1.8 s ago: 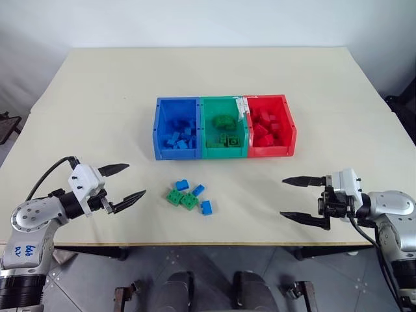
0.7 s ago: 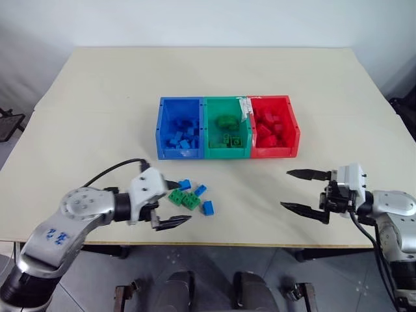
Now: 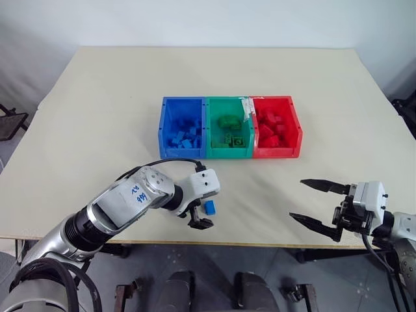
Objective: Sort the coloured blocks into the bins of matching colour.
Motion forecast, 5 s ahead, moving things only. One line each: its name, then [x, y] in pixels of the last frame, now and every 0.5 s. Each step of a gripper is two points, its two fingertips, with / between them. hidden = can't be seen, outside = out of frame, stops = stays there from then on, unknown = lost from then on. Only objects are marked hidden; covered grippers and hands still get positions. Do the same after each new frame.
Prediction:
blue block: [209, 207] [212, 204] [177, 159] [187, 116] [187, 128] [192, 129] stops
narrow blue block: hidden hidden [202, 188] [201, 188] [198, 188] [200, 188] [201, 188] [201, 188] [202, 188] [201, 188] [207, 177]
left gripper: [207, 193]/[213, 224] [212, 198]/[216, 210] [171, 156]/[180, 168] [180, 114]/[192, 122] [142, 139]/[158, 158] [138, 170]/[152, 194] [172, 187]/[182, 215] [195, 184]/[202, 214] [197, 179]/[204, 204] [200, 177]/[208, 192] [207, 172]/[211, 179]
right gripper: [300, 181]/[289, 213] [294, 176]/[283, 209] [287, 156]/[272, 187] [281, 148]/[265, 178] [276, 151]/[262, 183] [271, 162]/[265, 197] [280, 173]/[275, 207] [288, 177]/[281, 210] [287, 177]/[279, 211] [286, 177]/[278, 211] [288, 173]/[277, 205]

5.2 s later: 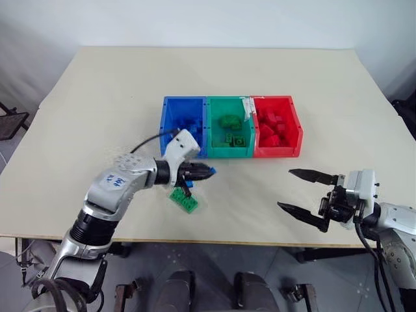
narrow blue block: [210, 172] [189, 107] [180, 127] [181, 127] [184, 127] [181, 127] [184, 127] [185, 127] hidden hidden [179, 127]
green block: [189, 204] [190, 203] [187, 205] [188, 205] [190, 204] [188, 205] [190, 204] [198, 183] [216, 125] [231, 133] [229, 139]
green block: [179, 195] [179, 195] [176, 196] [177, 196] [179, 196] [177, 196] hidden hidden [173, 195] [171, 196] [168, 197]
left gripper: [210, 168]/[213, 173] [187, 105]/[193, 110] [175, 112]/[192, 131] [108, 171]/[125, 194] [157, 185]/[165, 219] [198, 191]/[187, 222] [201, 195]/[189, 222] [206, 178]/[203, 193] [221, 118]/[228, 132] [227, 102]/[242, 124] [168, 142]/[178, 171]
right gripper: [289, 171]/[277, 203] [302, 156]/[283, 186] [299, 150]/[281, 179] [265, 161]/[260, 194] [275, 170]/[272, 203] [299, 187]/[293, 220] [300, 190]/[293, 224] [301, 182]/[291, 213] [317, 170]/[296, 194] [323, 159]/[297, 183] [292, 161]/[279, 192]

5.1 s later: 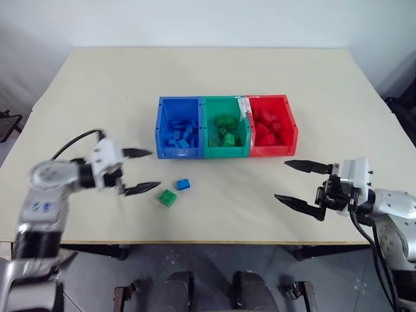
blue block: [183, 184] [184, 184] [184, 184] [186, 184] [193, 169] [202, 148] [184, 110] [176, 128] [180, 128] [181, 128] hidden
green block: [168, 198] [169, 197] [169, 196] [169, 195] [168, 193] [168, 192] [167, 192] [164, 193] [167, 192] [167, 192] [181, 173]
left gripper: [153, 153]/[161, 183] [154, 170]/[163, 198] [174, 173]/[184, 199] [184, 171]/[193, 195] [191, 158]/[200, 177] [201, 141]/[209, 153] [180, 104]/[192, 111] [160, 119]/[176, 135] [122, 164]/[140, 189] [135, 183]/[148, 210] [166, 168]/[177, 191]
right gripper: [284, 162]/[274, 194] [279, 170]/[274, 203] [279, 179]/[275, 212] [283, 185]/[278, 218] [293, 180]/[283, 211] [303, 170]/[288, 199] [312, 163]/[292, 189] [303, 163]/[287, 191] [270, 161]/[265, 193] [266, 168]/[264, 200] [283, 166]/[274, 196]

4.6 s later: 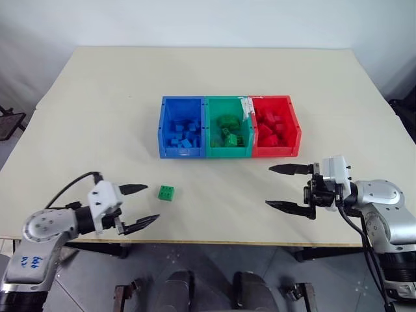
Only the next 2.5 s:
green block: [166, 193] [185, 168] [203, 143] [229, 113] [224, 123] [219, 132]
left gripper: [148, 187]/[160, 214] [170, 163]/[182, 185] [193, 139]/[204, 155] [221, 111]/[233, 120] [176, 138]/[190, 154] [131, 165]/[147, 188]
right gripper: [268, 168]/[265, 201] [286, 165]/[276, 195] [304, 162]/[286, 189] [331, 162]/[303, 183] [305, 161]/[285, 185] [278, 159]/[266, 187]

